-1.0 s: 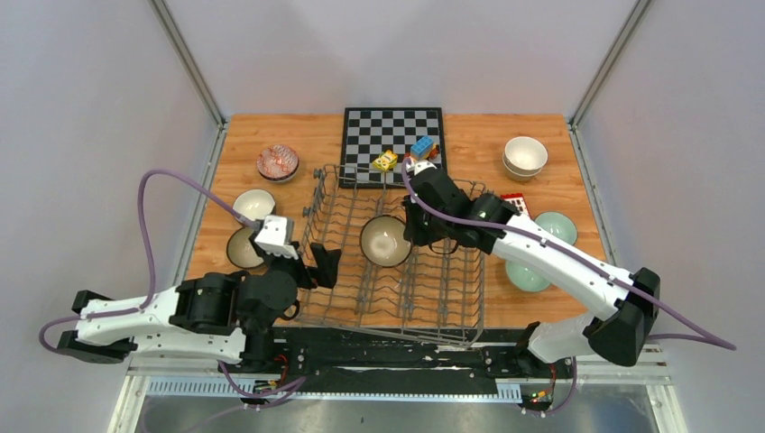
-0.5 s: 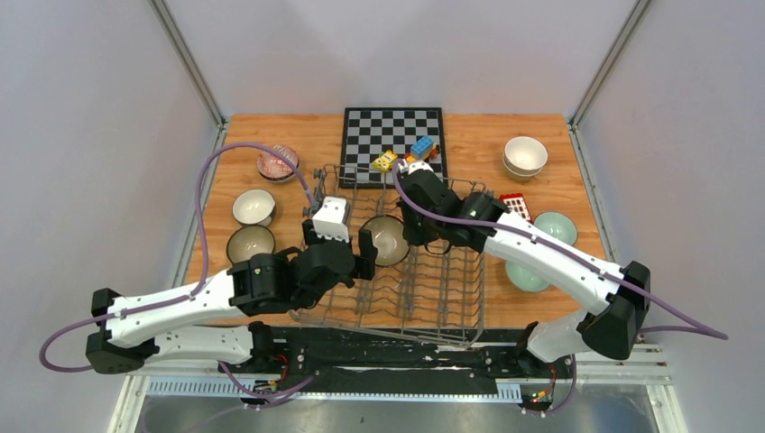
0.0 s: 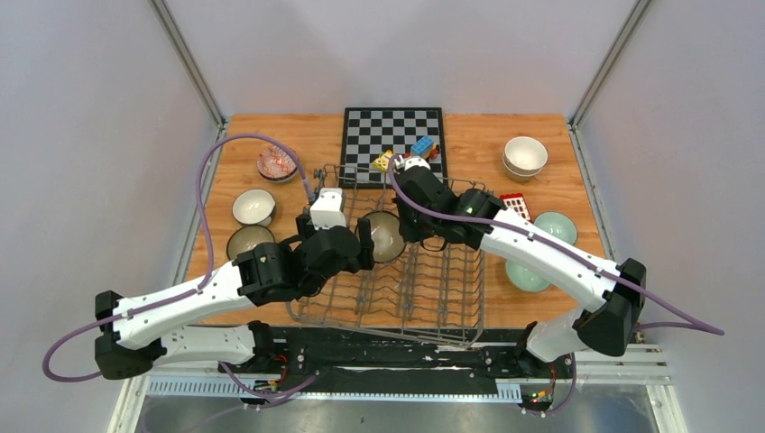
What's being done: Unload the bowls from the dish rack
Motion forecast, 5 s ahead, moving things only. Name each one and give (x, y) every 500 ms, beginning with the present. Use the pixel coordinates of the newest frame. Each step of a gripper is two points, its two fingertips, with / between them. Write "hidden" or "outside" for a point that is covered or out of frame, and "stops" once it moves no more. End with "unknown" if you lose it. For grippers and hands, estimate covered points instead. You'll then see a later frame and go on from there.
dark-rimmed beige bowl: (381, 237) (379, 236) (375, 238) (363, 238) (270, 214) (257, 224) (251, 240) (251, 241) stops
robot's left gripper: (333, 239)/(372, 242) (342, 238)/(358, 238) (351, 238)/(353, 238) (337, 234)/(337, 234) (242, 223)/(242, 223) (233, 237)/(233, 237) (233, 258)/(233, 258) (233, 257)/(233, 257) (236, 261)/(237, 259) (234, 262)/(242, 247) (229, 264)/(244, 239)
robot's right gripper: (402, 230)/(402, 230) (399, 230)/(399, 230) (396, 233)/(396, 233) (370, 232)/(399, 221) (405, 235)/(434, 223) (412, 272)/(436, 260) stops

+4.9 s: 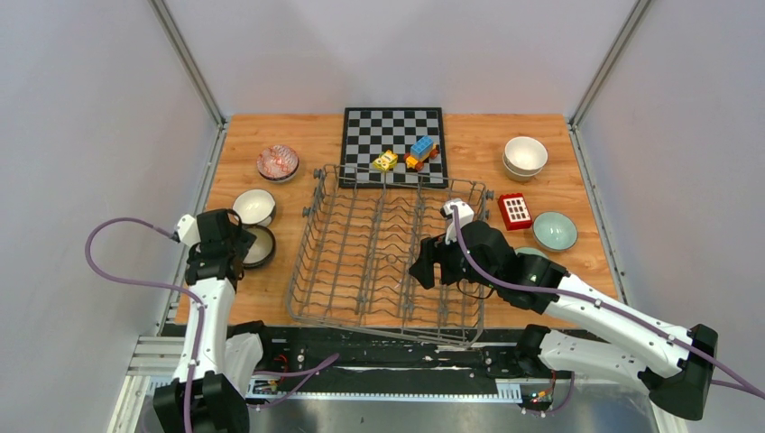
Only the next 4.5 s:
robot's left gripper: (228, 263)/(244, 238) (222, 262)/(234, 245) (224, 265)/(234, 253) (228, 260)/(229, 260) (230, 262)/(230, 262) (223, 270)/(233, 257) (213, 264)/(235, 240) (219, 220)/(255, 201) (263, 202)/(304, 201) (263, 212)/(302, 206)
robot's right gripper: (410, 269)/(435, 258) (411, 269)/(435, 258) (412, 268)/(437, 256) (415, 265)/(440, 253) (416, 264)/(441, 252) (418, 262)/(443, 250) (422, 255)/(449, 241) (437, 240)/(468, 224) (453, 225)/(489, 216) (449, 205)/(482, 203)

